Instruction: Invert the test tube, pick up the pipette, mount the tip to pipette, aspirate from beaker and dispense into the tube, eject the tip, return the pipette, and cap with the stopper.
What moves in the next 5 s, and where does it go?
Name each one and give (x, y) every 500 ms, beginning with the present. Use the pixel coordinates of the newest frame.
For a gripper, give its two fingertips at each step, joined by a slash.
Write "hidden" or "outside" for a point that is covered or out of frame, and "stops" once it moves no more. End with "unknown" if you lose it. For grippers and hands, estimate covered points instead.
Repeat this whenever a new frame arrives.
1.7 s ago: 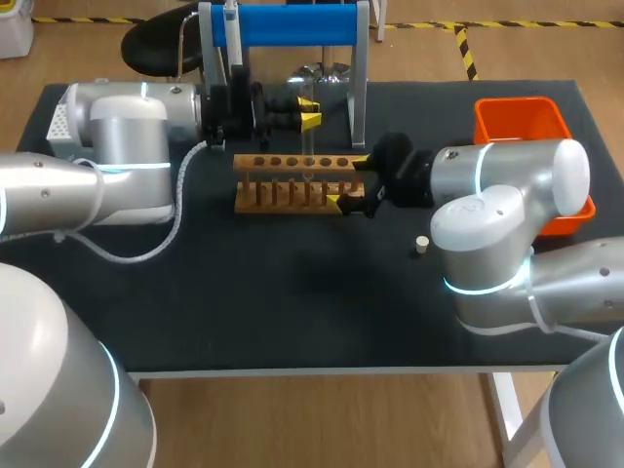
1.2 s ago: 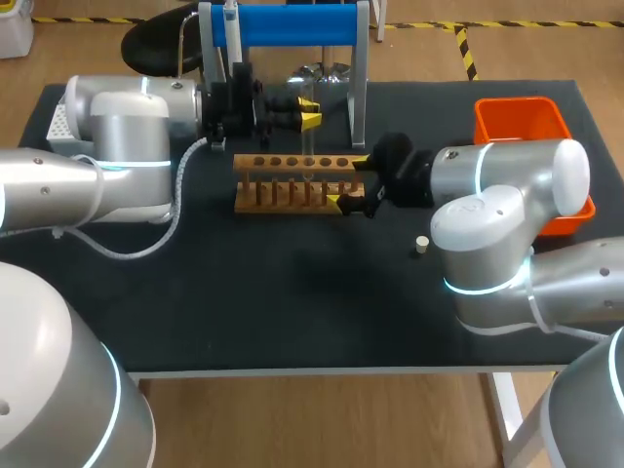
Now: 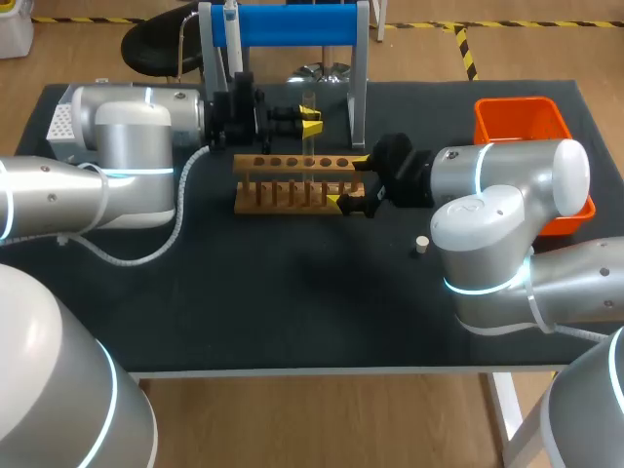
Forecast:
robot's left gripper: (321, 117)/(322, 124) (319, 119)/(321, 126) (318, 123)/(319, 129) (321, 125)/(322, 131) (319, 117)/(324, 140) (321, 106)/(326, 135) (272, 101)/(280, 129) (250, 104)/(262, 134) (183, 96)/(206, 121) (83, 118)/(122, 133) (58, 112)/(106, 120)

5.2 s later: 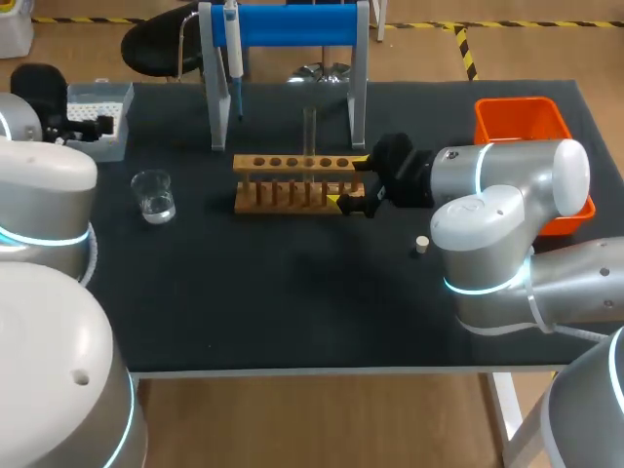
robot's left gripper: (60, 113)/(108, 119) (63, 113)/(109, 118) (62, 106)/(107, 109) (70, 105)/(114, 108) (71, 107)/(114, 109) (71, 103)/(114, 106) (71, 103)/(114, 106) (75, 102)/(117, 106) (78, 104)/(110, 107) (86, 105)/(106, 107) (88, 104)/(105, 106)

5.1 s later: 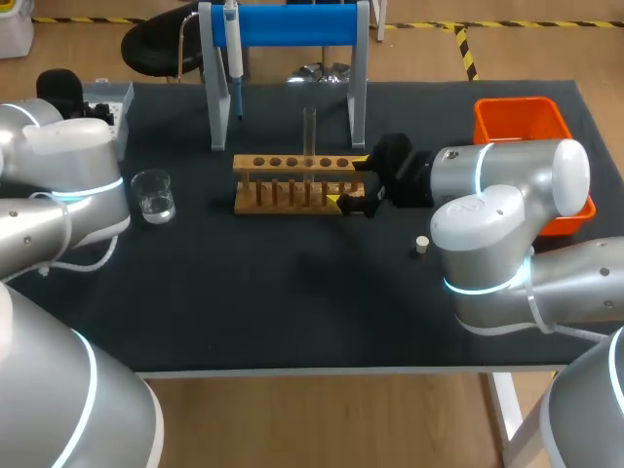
robot's left gripper: (88, 104)/(105, 106) (90, 105)/(105, 107) (90, 105)/(105, 107) (91, 105)/(106, 108) (94, 106)/(106, 109) (95, 107)/(103, 108) (99, 107)/(102, 108) (100, 107)/(103, 107) (98, 103)/(101, 104) (97, 98)/(100, 99) (94, 91)/(97, 92)

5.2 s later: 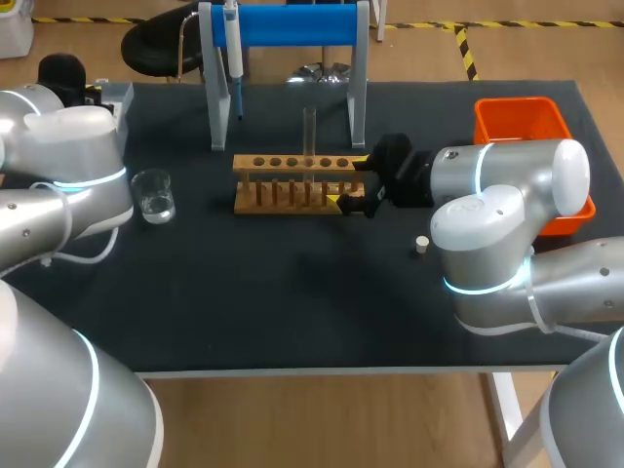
translucent blue pipette tip: hidden hidden hidden (114, 79) (119, 83) (163, 97) (230, 123) (278, 146) (296, 155) stops
robot's left gripper: (93, 88)/(97, 89) (91, 81)/(94, 82) (105, 73)/(108, 74) (128, 68)/(131, 70) (121, 69)/(124, 71) (173, 82)/(175, 84) (240, 113)/(241, 116) (296, 132)/(297, 135) (310, 145)/(312, 148) stops
robot's right gripper: (327, 198)/(349, 168) (327, 198)/(349, 168) (327, 198)/(349, 168) (327, 198)/(349, 168) (327, 198)/(349, 168) (327, 198)/(349, 168) (327, 198)/(349, 168) (327, 198)/(349, 168) (327, 198)/(349, 168) (327, 198)/(349, 168) (344, 194)/(362, 160)

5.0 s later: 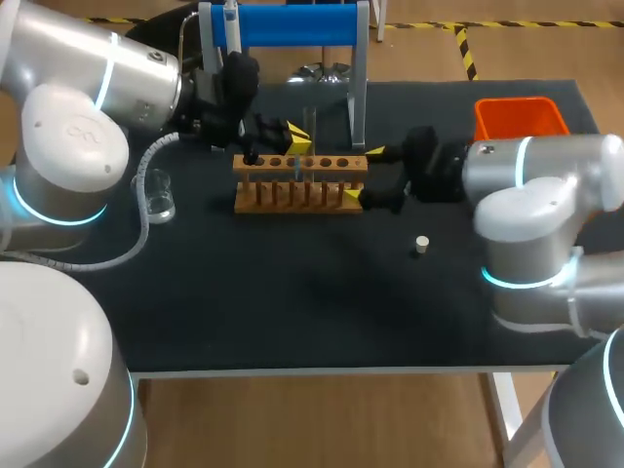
translucent blue pipette tip: (297, 156) (303, 161) (307, 166) (307, 167) (307, 167) (307, 167) (307, 167) (307, 168) (318, 173) (369, 189) (422, 199)
robot's left gripper: (308, 142)/(309, 144) (315, 147)/(316, 150) (321, 154)/(321, 157) (320, 154)/(321, 157) (320, 154)/(321, 157) (320, 154)/(321, 157) (320, 154)/(320, 157) (320, 155)/(321, 158) (318, 146)/(322, 165) (316, 136)/(324, 177) (316, 136)/(324, 177)
robot's right gripper: (344, 194)/(362, 160) (360, 203)/(366, 164) (356, 209)/(355, 168) (338, 204)/(334, 164) (313, 199)/(306, 158) (297, 190)/(292, 162) (291, 184)/(287, 168) (289, 177)/(289, 175) (292, 181)/(291, 178) (349, 194)/(348, 191) (406, 203)/(405, 201)

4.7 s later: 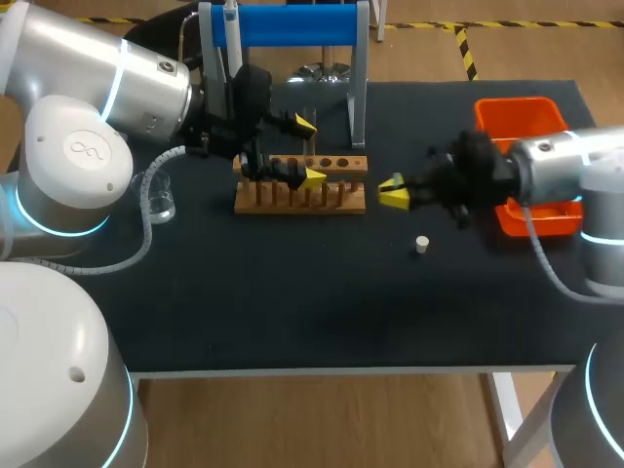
translucent blue pipette tip: (396, 193) (440, 204) stops
robot's left gripper: (316, 136)/(324, 177) (316, 136)/(324, 177) (316, 136)/(324, 177) (265, 102)/(285, 136) (186, 63)/(221, 90) (175, 52)/(219, 68) (182, 44)/(229, 53) (198, 31)/(244, 39) (214, 26)/(245, 32) (218, 27)/(245, 31) (222, 27)/(243, 29)
robot's right gripper: (375, 197)/(374, 194) (419, 207)/(418, 204) (424, 208)/(423, 206) stops

